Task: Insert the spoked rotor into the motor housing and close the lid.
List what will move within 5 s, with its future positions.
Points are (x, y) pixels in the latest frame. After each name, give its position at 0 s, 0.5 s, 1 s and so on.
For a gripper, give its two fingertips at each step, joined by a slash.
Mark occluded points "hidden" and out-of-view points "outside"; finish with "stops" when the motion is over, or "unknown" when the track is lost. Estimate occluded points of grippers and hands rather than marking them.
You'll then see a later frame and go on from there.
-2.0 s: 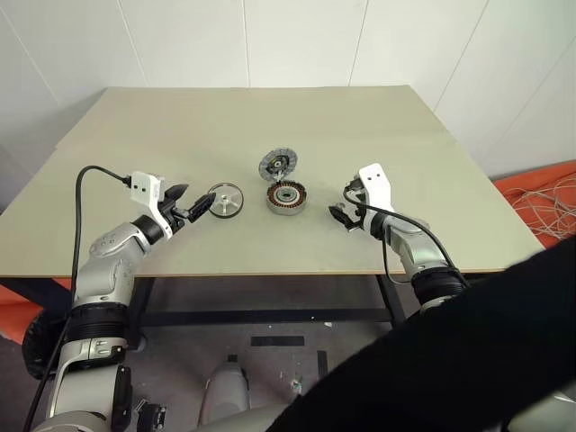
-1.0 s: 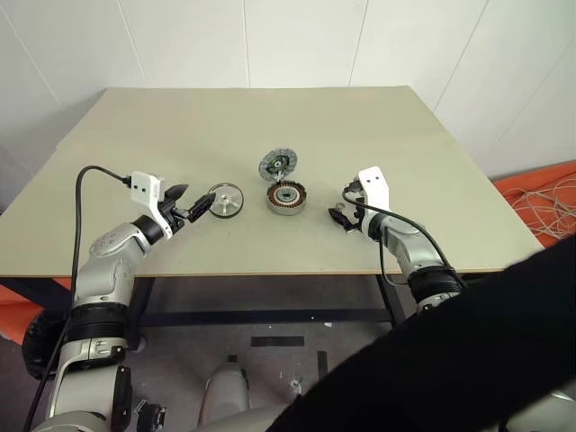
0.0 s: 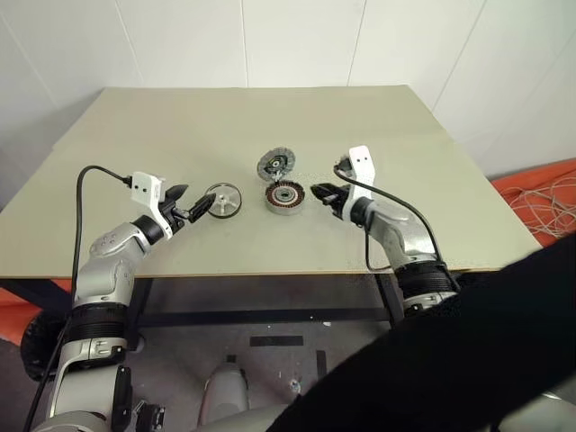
small metal gear: (314, 189) (272, 192) (285, 193) stops
right gripper: (311, 187)/(318, 185) (268, 193)/(275, 188) (283, 195)/(288, 191) (281, 194)/(287, 190) (281, 193)/(288, 189) (278, 196)/(291, 185) (283, 190)/(290, 185) (284, 189)/(289, 185) stops

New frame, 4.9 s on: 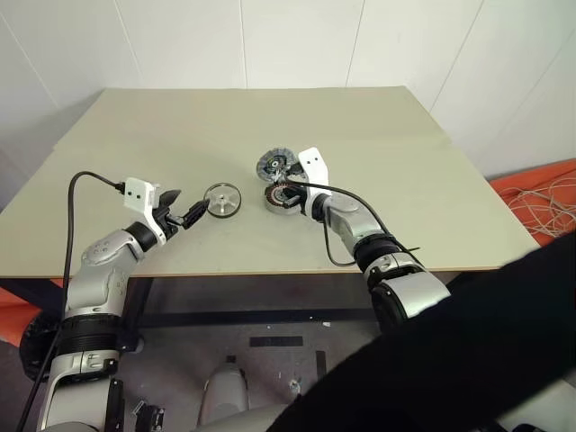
spoked rotor: (225, 200) (225, 200) (225, 200) (225, 200) (225, 200) (228, 199) (229, 197) (229, 197) (230, 195) (245, 190) (279, 183)
left gripper: (182, 190)/(210, 200) (182, 190)/(210, 200) (174, 193)/(203, 199) (167, 203)/(191, 195) (202, 203)/(210, 196) (216, 203)/(223, 195) (225, 202)/(231, 194) (222, 202)/(226, 194) (221, 202)/(225, 195) (234, 197)/(237, 190) (267, 189)/(270, 182)
right gripper: (282, 191)/(286, 187) (282, 193)/(287, 189) (278, 181)/(284, 177) (304, 169)/(310, 166) (305, 168)/(311, 166) (306, 167)/(311, 164) (307, 167)/(311, 164) (307, 167)/(312, 164) (308, 167)/(312, 165) stops

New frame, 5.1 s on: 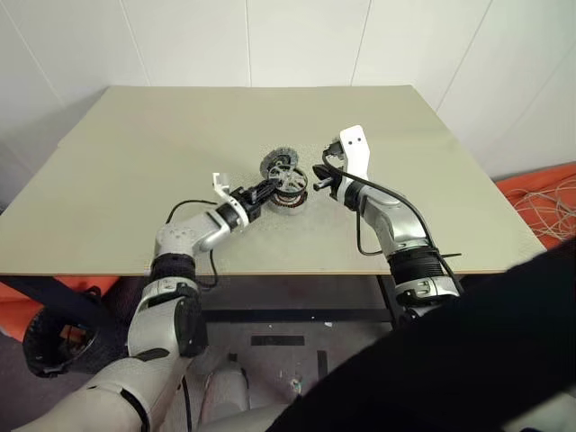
spoked rotor: (287, 181) (290, 191) (293, 192) (295, 190) (299, 187) (298, 191) (300, 193) (298, 196) (295, 196) stops
round gray housing lid: (280, 165) (283, 164) (286, 164) (288, 164) (291, 165) (291, 165) (291, 166) (297, 165) (294, 165) stops
left gripper: (275, 187)/(278, 180) (278, 195)/(282, 189) (280, 196)/(284, 190) (284, 195)/(287, 189) (288, 193)/(292, 186) (287, 196)/(291, 189) (289, 192)/(293, 179) (266, 204)/(270, 189) (249, 193)/(254, 184) (231, 183)/(239, 178) (241, 193)/(245, 186)
right gripper: (312, 167)/(317, 165) (331, 163)/(337, 160) (339, 206)/(343, 203) (336, 213)/(340, 210) (332, 213)/(336, 210) (331, 212)/(336, 209) (331, 211)/(336, 207) (329, 208)/(334, 204) (317, 201)/(322, 197) (305, 193)/(310, 190) (298, 194)/(302, 191)

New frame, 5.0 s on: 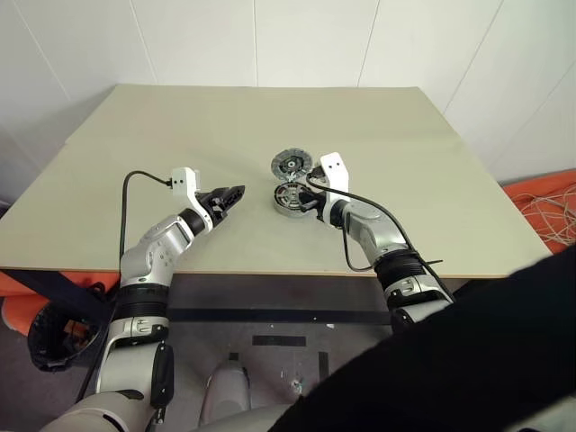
right gripper: (298, 194)/(302, 191) (282, 189)/(286, 185) (280, 189)/(284, 185) (318, 174)/(322, 171) (312, 182)/(322, 166) (288, 214)/(292, 188) (298, 220)/(300, 193) (283, 222)/(287, 193) (286, 213)/(290, 195) (289, 206)/(292, 196) (280, 209)/(282, 198)

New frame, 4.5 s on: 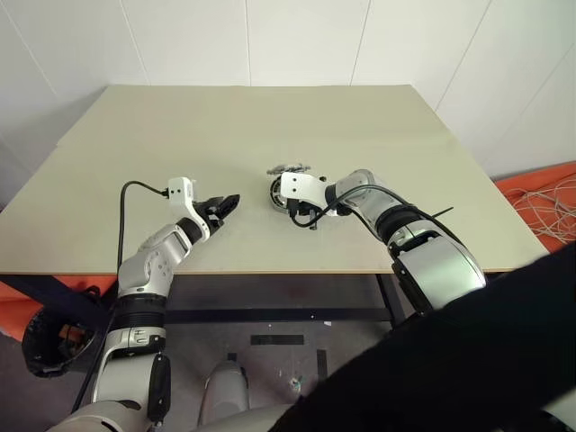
spoked rotor: (290, 192) (286, 196) (281, 201) (281, 202) (284, 201) (288, 201) (287, 201) (287, 201) (285, 202) (285, 202) (292, 197)
round motor housing: (290, 196) (286, 200) (281, 205) (281, 205) (284, 205) (288, 205) (287, 205) (287, 205) (285, 205) (285, 205) (292, 201)
round gray housing lid: (289, 169) (290, 173) (290, 177) (292, 177) (293, 177) (295, 176) (296, 177) (296, 177) (295, 177) (295, 177) (310, 177)
right gripper: (289, 206)/(292, 196) (280, 209)/(282, 198) (271, 211)/(273, 200) (265, 209)/(268, 200) (267, 206)/(270, 198) (269, 203)/(272, 197) (271, 210)/(277, 199) (281, 218)/(288, 198) (287, 221)/(295, 198) (289, 224)/(295, 200) (291, 214)/(295, 200)

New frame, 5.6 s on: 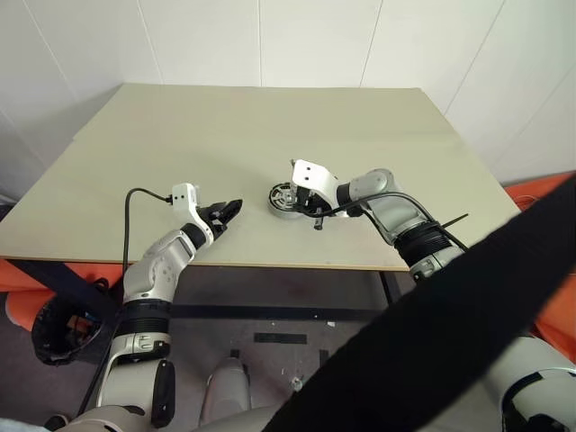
spoked rotor: (288, 197) (288, 197) (289, 197) (288, 195) (280, 193) (276, 201) (275, 204) stops
round motor housing: (288, 201) (288, 201) (289, 200) (288, 199) (280, 197) (276, 206) (275, 208) stops
round gray housing lid: (300, 176) (302, 175) (303, 175) (305, 175) (303, 175) (300, 182) (299, 185) (299, 188) (298, 188) (295, 188) (292, 189)
left gripper: (240, 205)/(243, 200) (239, 205)/(242, 200) (238, 205)/(241, 200) (238, 205)/(240, 200) (238, 205)/(241, 199) (237, 206)/(240, 201) (237, 206)/(239, 200) (236, 205)/(239, 200) (236, 200)/(239, 194) (230, 203)/(234, 198) (223, 212)/(228, 206)
right gripper: (294, 208)/(298, 198) (289, 219)/(295, 196) (286, 215)/(291, 196) (281, 210)/(285, 195) (270, 204)/(277, 195) (262, 210)/(269, 200) (244, 200)/(252, 190) (226, 191)/(235, 180) (292, 174)/(301, 163) (316, 189)/(324, 182) (292, 192)/(298, 187)

